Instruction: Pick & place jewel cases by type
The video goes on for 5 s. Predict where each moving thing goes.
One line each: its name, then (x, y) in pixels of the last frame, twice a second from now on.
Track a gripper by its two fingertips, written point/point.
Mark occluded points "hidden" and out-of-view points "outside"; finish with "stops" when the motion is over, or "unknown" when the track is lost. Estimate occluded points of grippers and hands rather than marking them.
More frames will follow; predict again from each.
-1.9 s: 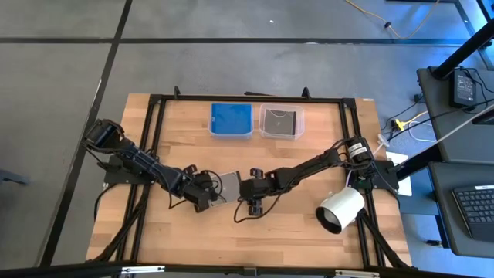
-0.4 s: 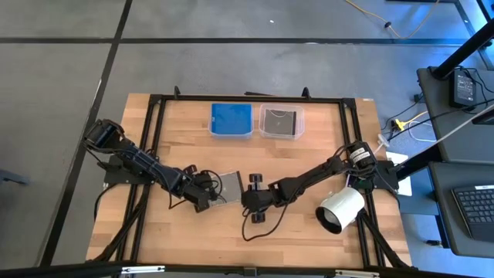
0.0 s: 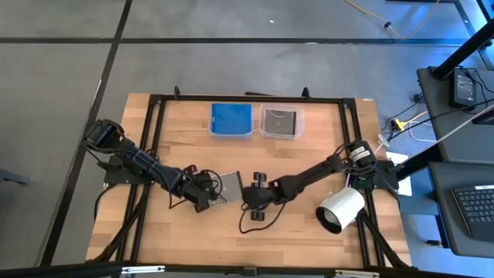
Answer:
robot's left gripper: (205, 186)/(207, 193) (206, 186)/(208, 193) (205, 186)/(208, 193) (203, 188)/(206, 195) (203, 187)/(205, 194) (202, 188)/(203, 195) (194, 183)/(196, 194) (198, 176)/(199, 189) (206, 175)/(204, 188) (206, 179)/(203, 191) (210, 181)/(208, 191)

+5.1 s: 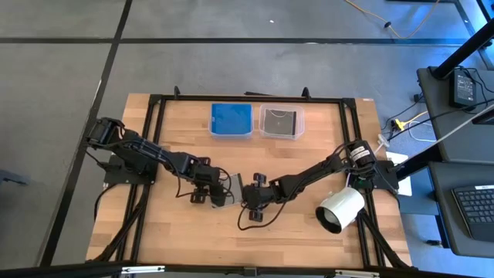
robot's right gripper: (245, 203)/(246, 196) (243, 202)/(244, 194) (241, 206)/(241, 198) (234, 208)/(233, 199) (228, 194)/(228, 185) (227, 187)/(227, 179) (228, 189)/(227, 182) (228, 188)/(228, 181) (227, 188)/(227, 181) (227, 187)/(228, 180) (227, 195)/(225, 189)

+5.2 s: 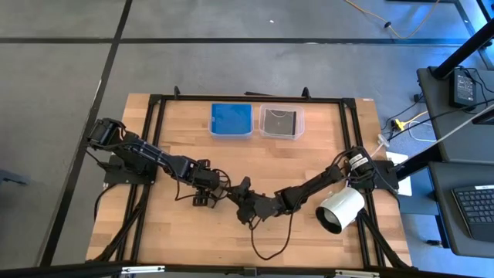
black and clear jewel case: (218, 191) (217, 192) (215, 192) (216, 194) (218, 195) (219, 195) (221, 194) (226, 185) (240, 173) (257, 160) (277, 143)
robot's left gripper: (210, 183)/(210, 193) (210, 183)/(210, 193) (211, 183)/(210, 193) (210, 182)/(209, 193) (209, 182)/(208, 193) (195, 174)/(195, 185) (195, 166)/(197, 177) (201, 164)/(203, 175) (212, 181)/(213, 191) (215, 177)/(216, 186) (232, 172)/(231, 182)
robot's right gripper: (226, 195)/(225, 189) (226, 195)/(225, 189) (226, 192)/(225, 187) (228, 196)/(226, 191) (229, 197)/(228, 195) (230, 197)/(229, 195) (232, 196)/(231, 194) (234, 191)/(233, 190) (243, 179)/(243, 178) (261, 169)/(261, 168) (285, 152)/(284, 151)

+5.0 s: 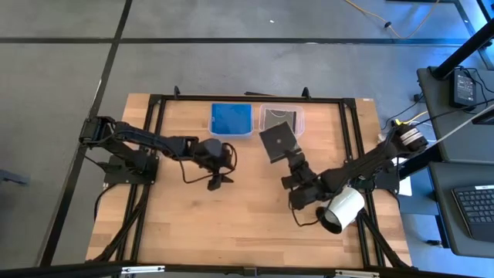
black and clear jewel case: (279, 142) (274, 155) (267, 165) (262, 170) (257, 170) (255, 168) stops
robot's left gripper: (234, 171)/(232, 181) (243, 157)/(246, 162) (247, 157)/(248, 160) (250, 158)/(249, 161) (248, 164)/(247, 166) (248, 166)/(247, 167) stops
robot's right gripper: (285, 152)/(285, 151) (283, 163)/(283, 162) (278, 170)/(278, 169) (273, 177)/(273, 176) (268, 178)/(268, 177) (265, 175)/(264, 174) (264, 177)/(263, 175) (266, 170)/(270, 161) (276, 163)/(282, 153) (271, 162)/(276, 150) (268, 177)/(272, 161)

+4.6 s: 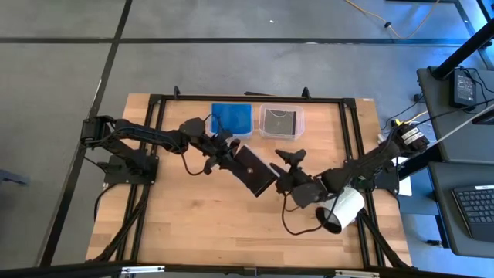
black and clear jewel case: (253, 171) (252, 169) (260, 152) (261, 153) (261, 153) (261, 152) (263, 150) (273, 142) (280, 122) (284, 112) (282, 119)
robot's left gripper: (245, 168)/(245, 168) (245, 167)/(245, 167) (252, 152)/(252, 152) (253, 153)/(253, 153) (253, 152)/(253, 153) (253, 152)/(253, 153) (253, 151)/(252, 155) (246, 147)/(244, 154) (240, 152)/(238, 159) (240, 157)/(238, 164) (240, 159)/(238, 166)
robot's right gripper: (271, 162)/(276, 150) (270, 180)/(272, 164) (285, 170)/(288, 152) (279, 165)/(282, 150) (279, 162)/(280, 154) (279, 159)/(280, 156) (281, 156)/(281, 153) (289, 150)/(289, 148) (297, 125)/(298, 123) (301, 112)/(301, 110) (297, 114)/(297, 113)

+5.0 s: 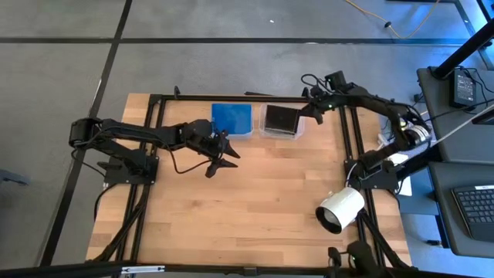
robot's left gripper: (240, 159)/(238, 166) (240, 159)/(237, 166) (237, 155)/(233, 162) (216, 134)/(214, 142) (200, 134)/(200, 140) (194, 131)/(193, 137) (193, 127)/(193, 133) (193, 135)/(193, 142) stops
robot's right gripper: (297, 114)/(297, 113) (298, 116)/(300, 112) (299, 102)/(301, 95) (302, 139)/(303, 129) (302, 147)/(303, 138) (312, 145)/(314, 136) (313, 145)/(315, 137) (313, 150)/(314, 141) (313, 144)/(315, 136) (312, 147)/(313, 138) (309, 150)/(311, 141)

